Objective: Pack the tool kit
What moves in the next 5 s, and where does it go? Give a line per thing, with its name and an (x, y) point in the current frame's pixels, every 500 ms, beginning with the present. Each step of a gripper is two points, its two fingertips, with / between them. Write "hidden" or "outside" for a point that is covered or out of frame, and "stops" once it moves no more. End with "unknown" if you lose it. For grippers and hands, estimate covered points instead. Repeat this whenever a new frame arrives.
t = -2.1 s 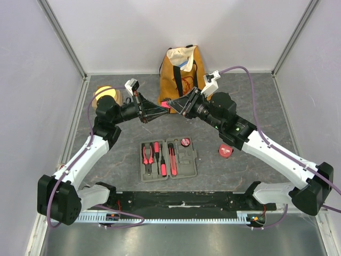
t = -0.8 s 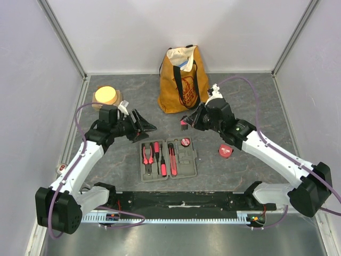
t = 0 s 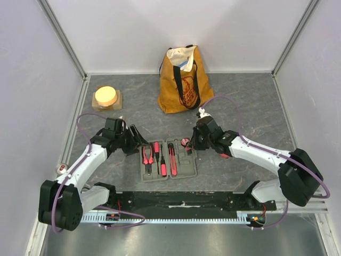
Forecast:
robot's left gripper: (139, 150)/(148, 144) (139, 159)/(148, 152) (141, 160)/(148, 154) (142, 160)/(149, 154) (143, 161)/(150, 156) (144, 161)/(150, 156) (144, 161)/(151, 156) (145, 161)/(151, 156) (145, 161)/(151, 156) (145, 160)/(151, 154) (139, 146)/(149, 140)
robot's right gripper: (189, 146)/(189, 146) (189, 151)/(189, 151) (189, 151)/(189, 151) (189, 149)/(189, 149) (188, 150)/(188, 150) (187, 151)/(194, 151) (190, 145)/(195, 145) (192, 149)/(194, 149) (192, 148)/(192, 148) (191, 144)/(191, 144) (197, 129)/(215, 132)

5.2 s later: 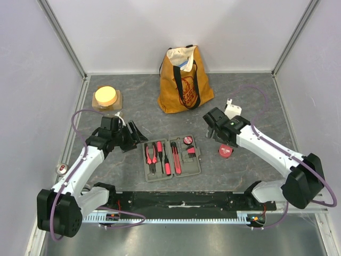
red tape measure: (225, 151) (225, 151) (225, 151) (216, 143) (191, 125) (171, 149) (183, 160) (188, 164) (192, 167) stops
robot's left gripper: (137, 146)/(147, 139) (136, 149)/(146, 143) (136, 149)/(146, 143) (136, 150)/(146, 144) (135, 153)/(146, 147) (134, 154)/(144, 148) (137, 154)/(146, 148) stops
robot's right gripper: (213, 136)/(230, 141) (220, 149)/(236, 156) (219, 148)/(232, 154) (218, 143)/(229, 147) (180, 122)/(191, 123) (165, 149)/(175, 148) (176, 160)/(187, 158) (180, 165)/(190, 162) (186, 167)/(197, 164) (186, 166)/(198, 164) (185, 164)/(196, 161)

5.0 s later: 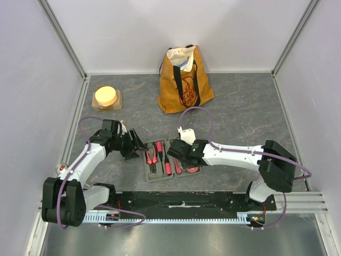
red tape measure: (192, 166) (192, 166) (192, 166) (192, 166) (195, 164) (194, 164) (194, 164) (195, 163) (195, 161) stops
robot's left gripper: (139, 155)/(148, 149) (139, 155)/(148, 149) (139, 155)/(148, 149) (139, 155)/(148, 149) (139, 155)/(148, 149) (139, 155)/(148, 149) (139, 156)/(148, 150) (141, 158)/(149, 152) (141, 161)/(150, 155) (142, 161)/(147, 158) (146, 158)/(146, 157)
robot's right gripper: (185, 164)/(196, 161) (187, 166)/(196, 163) (180, 165)/(193, 159) (184, 165)/(193, 161) (189, 165)/(196, 162) (182, 164)/(192, 159) (184, 162)/(191, 158) (190, 161)/(193, 159) (188, 161)/(193, 158) (185, 150)/(191, 147) (186, 151)/(189, 149)

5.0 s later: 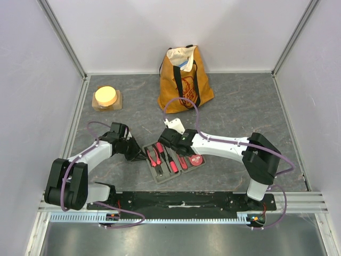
robot's right gripper: (185, 150)/(189, 148) (189, 155)/(191, 154) (191, 159)/(195, 158) (185, 152)/(194, 149) (190, 164)/(198, 159) (190, 165)/(198, 159) (189, 161)/(197, 156) (189, 153)/(196, 150) (192, 155)/(198, 152) (192, 158)/(198, 156) (193, 158)/(198, 157)

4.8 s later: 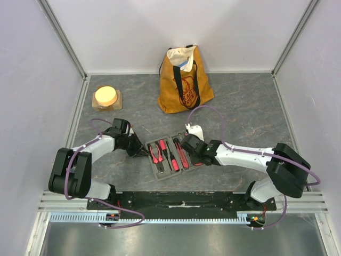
hex key set in red holder: hidden hidden (193, 144) (193, 144) (191, 143) (187, 141) (184, 140) (178, 139) (176, 138) stops
red tape measure: (198, 159) (197, 159) hidden (196, 158) hidden hidden hidden (176, 153) stops
grey tool case: (176, 155) (175, 155) (174, 155) (174, 155) (172, 153) (169, 151) (165, 149) (162, 145) (161, 143) stops
robot's left gripper: (148, 154)/(149, 154) (146, 155)/(148, 153) (132, 135)/(140, 129) (118, 137)/(127, 130) (125, 148)/(133, 139) (136, 152)/(143, 144) (145, 151)/(149, 148) (140, 141)/(144, 139) (137, 136)/(141, 133) (136, 135)/(144, 132) (141, 134)/(149, 131)
robot's right gripper: (192, 159)/(198, 157) (194, 158)/(199, 156) (167, 161)/(177, 154) (155, 182)/(160, 175) (155, 178)/(155, 178) (151, 168)/(151, 168) (147, 168)/(147, 168) (151, 140)/(163, 133) (188, 133)/(196, 132) (185, 145)/(192, 144) (183, 146)/(189, 144)

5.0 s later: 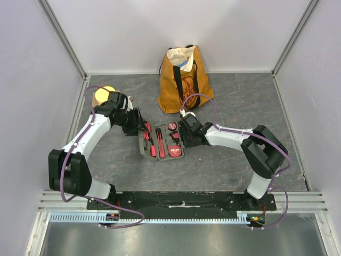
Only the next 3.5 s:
grey tool case: (161, 141) (165, 139) (169, 139) stops
robot's left gripper: (140, 134)/(148, 131) (150, 130)/(156, 127) (158, 128)/(164, 124) (152, 141)/(159, 137) (155, 141)/(160, 138) (156, 140)/(161, 138) (138, 127)/(150, 122) (108, 118)/(125, 114)
robot's right gripper: (183, 146)/(189, 144) (182, 145)/(188, 144) (193, 140)/(200, 140) (181, 125)/(196, 125) (173, 138)/(181, 137) (175, 137)/(179, 137) (186, 113)/(198, 113) (233, 107)/(254, 114)

